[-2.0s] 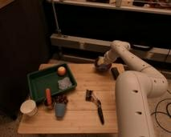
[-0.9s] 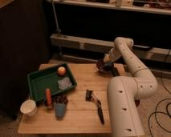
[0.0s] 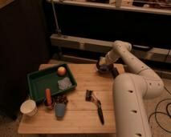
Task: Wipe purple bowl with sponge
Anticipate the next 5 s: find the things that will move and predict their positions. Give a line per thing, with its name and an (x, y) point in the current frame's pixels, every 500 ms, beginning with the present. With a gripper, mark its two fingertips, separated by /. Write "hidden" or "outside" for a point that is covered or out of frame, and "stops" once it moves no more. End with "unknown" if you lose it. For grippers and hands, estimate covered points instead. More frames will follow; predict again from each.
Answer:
blue sponge: (104, 64) (105, 65) (105, 63) (105, 62) (105, 63) (106, 65) (108, 65) (106, 64) (104, 64) (103, 65) (106, 66)
robot's right gripper: (103, 63)/(104, 63) (105, 64)/(106, 64) (109, 63)/(110, 63) (106, 60)/(107, 60) (103, 62)/(103, 62) (105, 65)/(106, 65) (108, 64)/(109, 64) (107, 62)/(108, 62) (103, 63)/(104, 63) (103, 65)/(103, 64) (106, 66)/(107, 66)

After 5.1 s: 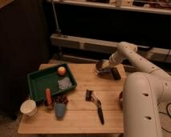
blue sponge: (106, 67) (108, 64) (108, 63) (108, 63) (107, 64) (104, 66) (104, 67) (107, 65) (106, 65) (105, 66) (107, 67)
robot's right gripper: (107, 66)/(107, 66) (109, 64)/(110, 64) (109, 62)/(110, 62) (109, 62)/(110, 62) (103, 64)/(104, 64) (101, 65)/(101, 65) (104, 65)/(105, 65) (107, 65)/(108, 65) (106, 64)/(107, 64) (103, 65)/(104, 65) (107, 67)/(108, 67)

